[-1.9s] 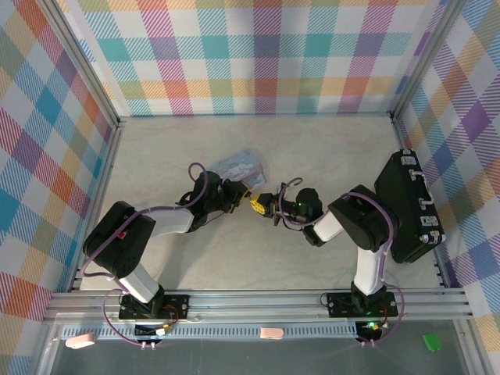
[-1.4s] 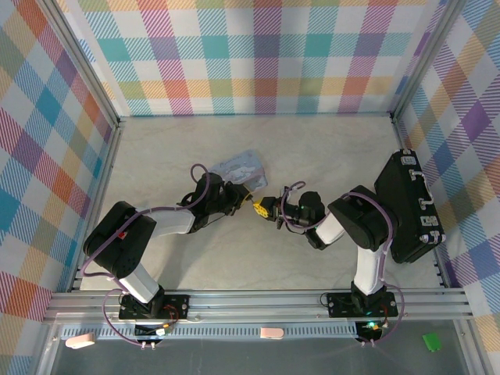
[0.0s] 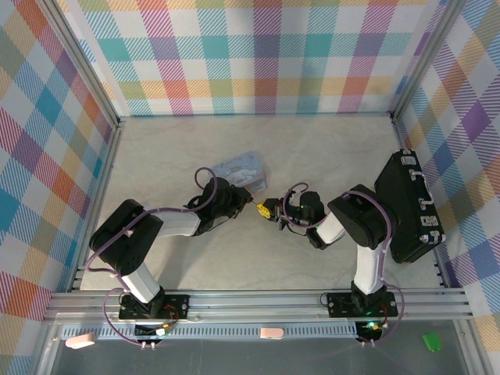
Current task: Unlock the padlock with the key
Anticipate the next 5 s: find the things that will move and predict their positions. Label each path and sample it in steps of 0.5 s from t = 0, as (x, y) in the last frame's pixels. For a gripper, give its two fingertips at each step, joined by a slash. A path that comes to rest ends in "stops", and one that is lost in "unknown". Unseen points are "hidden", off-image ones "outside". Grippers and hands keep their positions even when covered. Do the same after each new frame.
light blue tin box: (239, 175) (239, 176) (240, 176) (240, 177) (242, 179) (243, 179) (242, 180) (240, 182) stops
small black padlock: (248, 196) hidden hidden hidden hidden hidden hidden hidden (241, 206) stops
small silver key: (255, 202) (255, 203) (256, 203) (256, 203) (255, 204) (256, 204) (254, 206) (250, 209) (248, 212) stops
robot's right gripper: (258, 205)/(258, 205) (259, 205)/(259, 205) (260, 205)/(260, 205) (260, 204)/(260, 205) (256, 204)/(256, 204) (256, 203)/(257, 205) (260, 206)/(263, 213) (262, 210)/(268, 208) (254, 228)/(259, 218) (248, 217)/(253, 208) (250, 214)/(252, 210)

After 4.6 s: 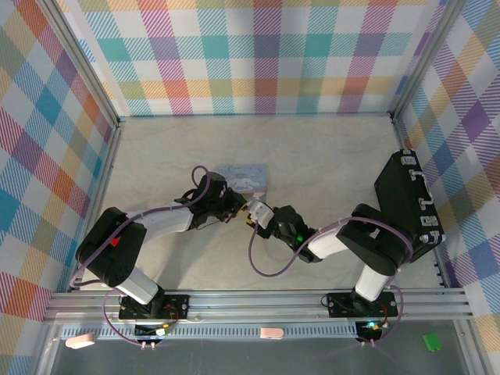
small silver key: (247, 212) (248, 213) (249, 214) (250, 216) (251, 217) (250, 219) (243, 223) (238, 225) (236, 224) (236, 220) (240, 215)
robot's left gripper: (244, 205)/(246, 203) (247, 206)/(248, 205) (248, 205)/(250, 203) (251, 207)/(252, 205) (249, 211)/(251, 209) (249, 210)/(251, 209) (238, 213)/(240, 212) (225, 211)/(239, 208) (198, 183)/(214, 175) (217, 186)/(231, 179) (221, 194)/(235, 186)
robot's right gripper: (248, 216)/(253, 207) (250, 214)/(252, 210) (251, 212)/(253, 211) (252, 217)/(253, 217) (250, 222)/(251, 222) (249, 226)/(261, 224) (263, 218)/(278, 215) (260, 217)/(273, 215) (245, 214)/(256, 213) (253, 199)/(263, 199) (256, 213)/(266, 214)

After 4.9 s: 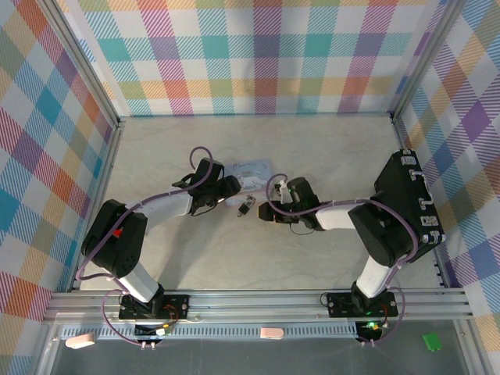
light blue tin box: (247, 182) (247, 181) (246, 180) (244, 177) (242, 175) (241, 173) (240, 172) stops
small black padlock: (246, 206) (246, 206) (245, 204) (244, 201) (242, 198) (242, 195) (243, 193) (244, 192) (248, 189) (251, 184) (262, 182)
small silver key: (240, 215) (240, 214) (239, 212) (238, 209) (237, 207) (237, 204) (238, 201) (237, 200) (242, 197) (247, 193) (258, 191)
robot's left gripper: (221, 194)/(235, 187) (222, 195)/(235, 186) (222, 196)/(235, 186) (223, 196)/(236, 187) (224, 197)/(236, 187) (224, 204)/(237, 194) (221, 196)/(235, 186) (215, 191)/(228, 180) (216, 192)/(228, 180) (216, 192)/(228, 180) (208, 188)/(223, 177)
robot's right gripper: (258, 213)/(267, 214) (250, 212)/(256, 214) (246, 209)/(251, 211) (245, 206)/(249, 208) (243, 200)/(244, 200) (247, 198)/(247, 199) (246, 196)/(246, 196) (246, 193)/(246, 194) (252, 191)/(252, 191) (254, 186)/(255, 186) (270, 177)/(270, 177)

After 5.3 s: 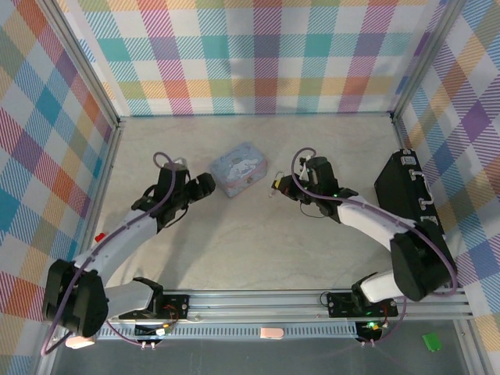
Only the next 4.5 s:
small black padlock: (277, 182) (286, 199) (295, 216) (304, 233) stops
small silver key: (272, 193) (282, 210) (293, 226) (303, 243) stops
robot's left gripper: (190, 189)/(209, 180) (171, 202)/(194, 195) (171, 203)/(194, 196) (170, 202)/(193, 195) (170, 198)/(196, 191) (149, 179)/(178, 168) (150, 188)/(179, 183) (158, 187)/(185, 186) (157, 184)/(183, 181) (158, 184)/(184, 181)
robot's right gripper: (279, 185)/(279, 185) (297, 218)/(297, 218) (302, 232)/(302, 232) (303, 234)/(307, 234) (304, 210)/(317, 210) (310, 185)/(334, 181) (319, 191)/(344, 188) (331, 187)/(357, 188) (331, 183)/(355, 183) (331, 179)/(357, 179)

